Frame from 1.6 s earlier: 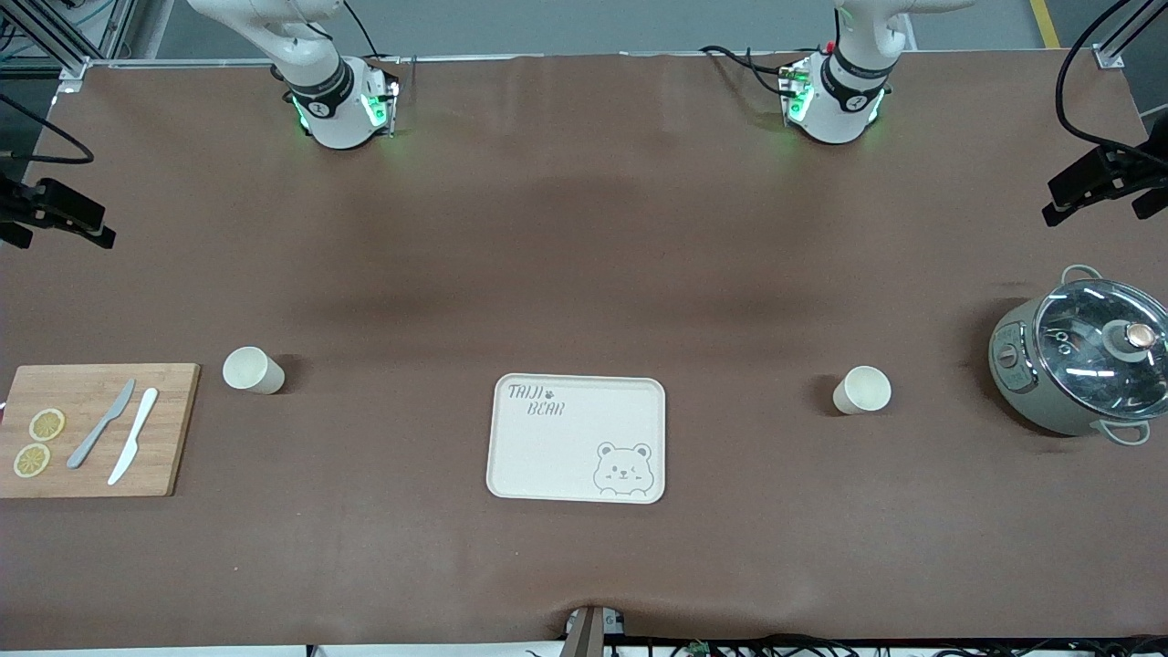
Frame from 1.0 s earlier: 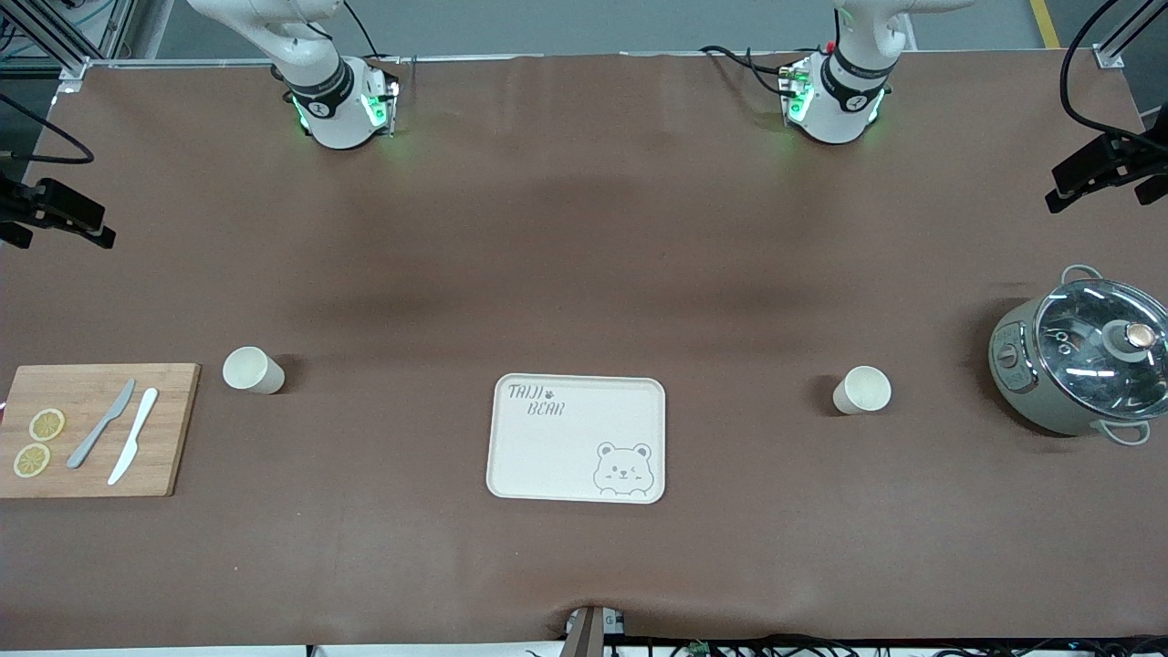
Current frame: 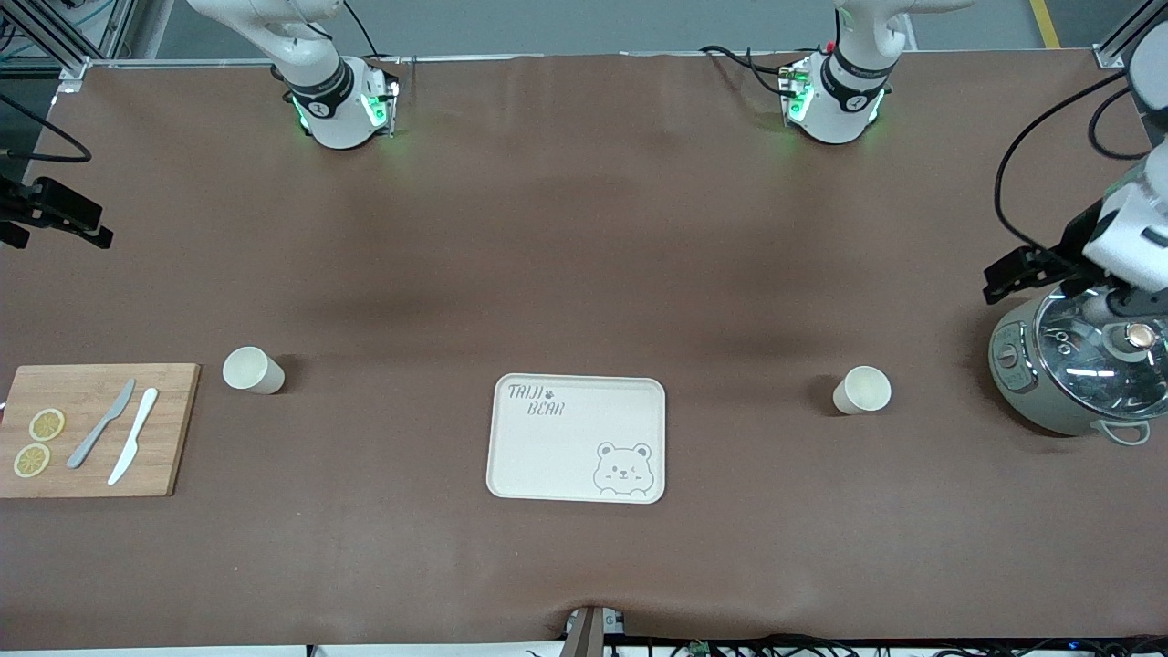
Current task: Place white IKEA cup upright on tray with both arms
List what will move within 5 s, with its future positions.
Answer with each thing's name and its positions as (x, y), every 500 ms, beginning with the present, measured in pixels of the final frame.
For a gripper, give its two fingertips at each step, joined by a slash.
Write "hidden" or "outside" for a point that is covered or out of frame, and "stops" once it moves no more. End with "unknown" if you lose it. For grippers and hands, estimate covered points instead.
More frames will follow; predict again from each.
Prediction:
white cup: (861, 391) (861, 391) (861, 391) (861, 391) (861, 391) (861, 394) (854, 409) (821, 423) (744, 423) (671, 420) (645, 412)
robot's left gripper: (989, 300)/(1060, 294) (934, 364)/(994, 360) (885, 367)/(939, 365) (866, 381)/(917, 380) (868, 385)/(902, 384) (876, 387)/(881, 387) (878, 409)/(880, 409) (837, 418)/(839, 418) (761, 417)/(763, 416) (686, 408)/(688, 407) (650, 400)/(652, 400)
robot's right gripper: (30, 242)/(107, 242) (28, 244)/(106, 243) (47, 262)/(122, 262) (58, 272)/(131, 272) (89, 291)/(157, 290) (110, 302)/(172, 309) (117, 316)/(176, 329) (135, 347)/(187, 362) (153, 345)/(201, 360) (178, 348)/(220, 363) (186, 356)/(226, 369)

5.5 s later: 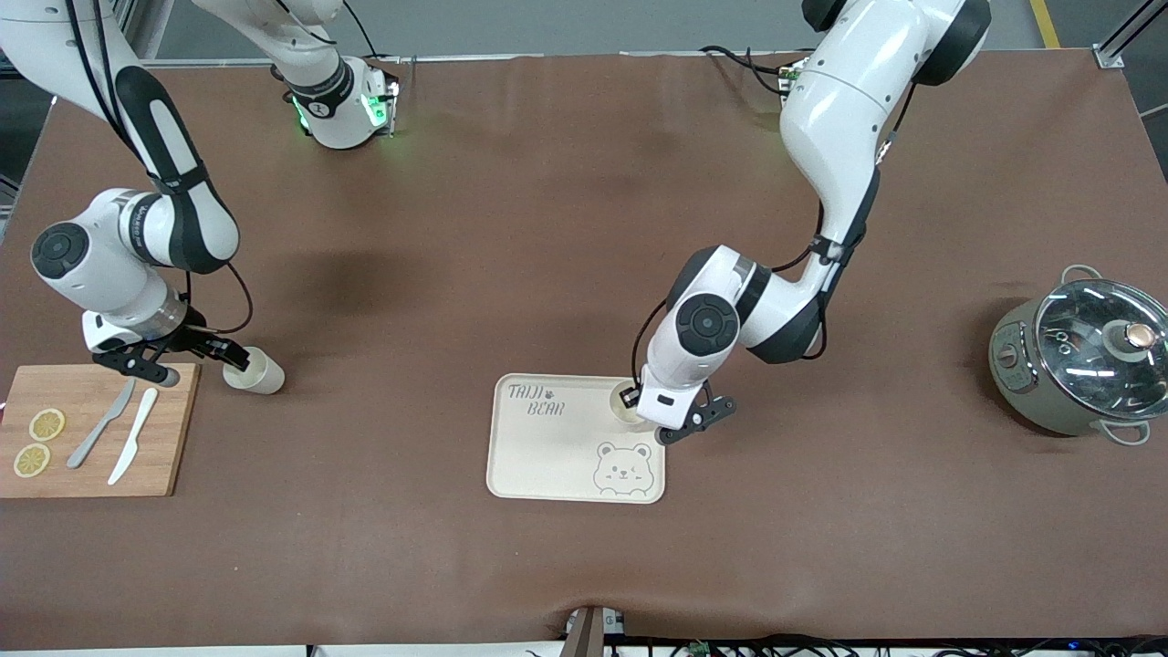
white cup: (254, 370) (254, 370) (254, 369) (256, 362) (272, 363) (326, 386) (423, 412) (460, 411) (497, 409) (511, 401) (511, 401)
robot's left gripper: (647, 397)/(648, 396) (640, 406)/(653, 400) (667, 430)/(715, 407) (820, 429)/(879, 404) (914, 386)/(982, 367) (1025, 290)/(1113, 283) (1049, 245)/(1141, 241) (1038, 232)/(1129, 228) (1044, 208)/(1134, 206) (1045, 203)/(1133, 200) (1037, 232)/(1123, 230)
robot's right gripper: (205, 355)/(242, 367) (224, 360)/(239, 365) (232, 364)/(233, 365) (238, 348)/(239, 348) (246, 359)/(247, 360) (299, 373)/(300, 374) (418, 400)/(419, 400) (491, 395)/(492, 396) (495, 394)/(495, 395) (491, 390)/(498, 397) (487, 377)/(509, 411)

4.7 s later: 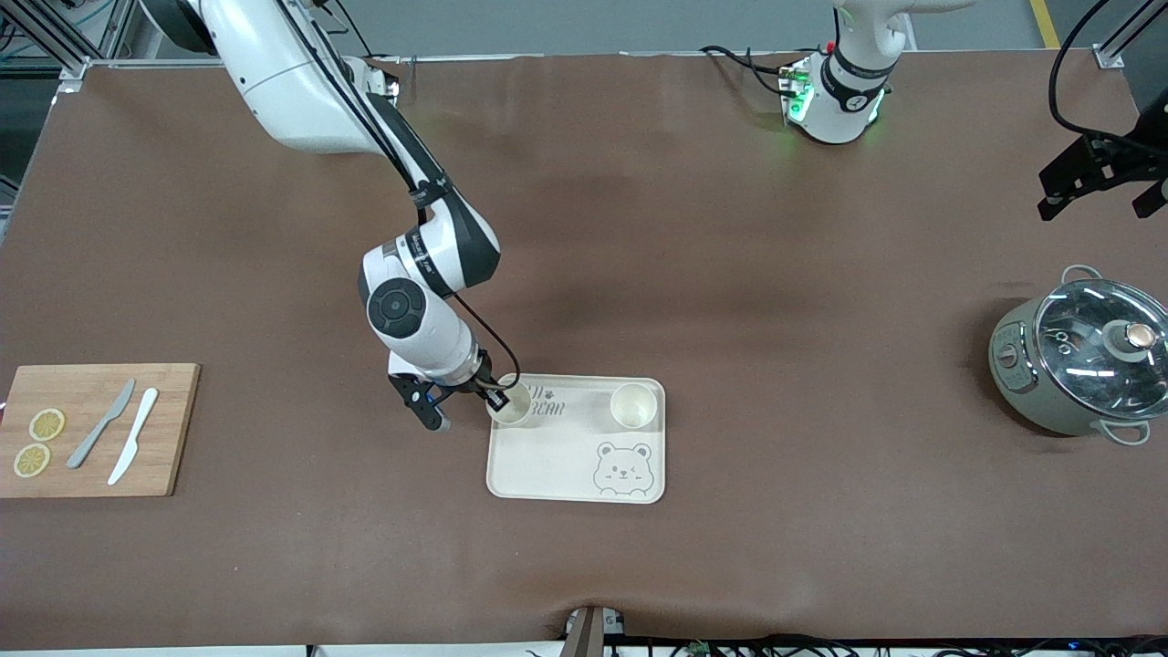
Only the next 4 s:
robot's left gripper: (1045, 214)/(1133, 211) (1033, 233)/(1119, 231) (1038, 233)/(1124, 228) (1037, 235)/(1123, 229) (1042, 234)/(1129, 228) (1042, 233)/(1128, 228) (1030, 224)/(1114, 220) (1015, 197)/(1096, 196) (1022, 199)/(1103, 197)
robot's right gripper: (489, 386)/(502, 400) (487, 373)/(512, 413) (470, 346)/(501, 390) (401, 356)/(428, 407) (282, 354)/(324, 392) (124, 334)/(176, 358) (53, 274)/(124, 284) (56, 257)/(129, 257) (51, 261)/(126, 258)

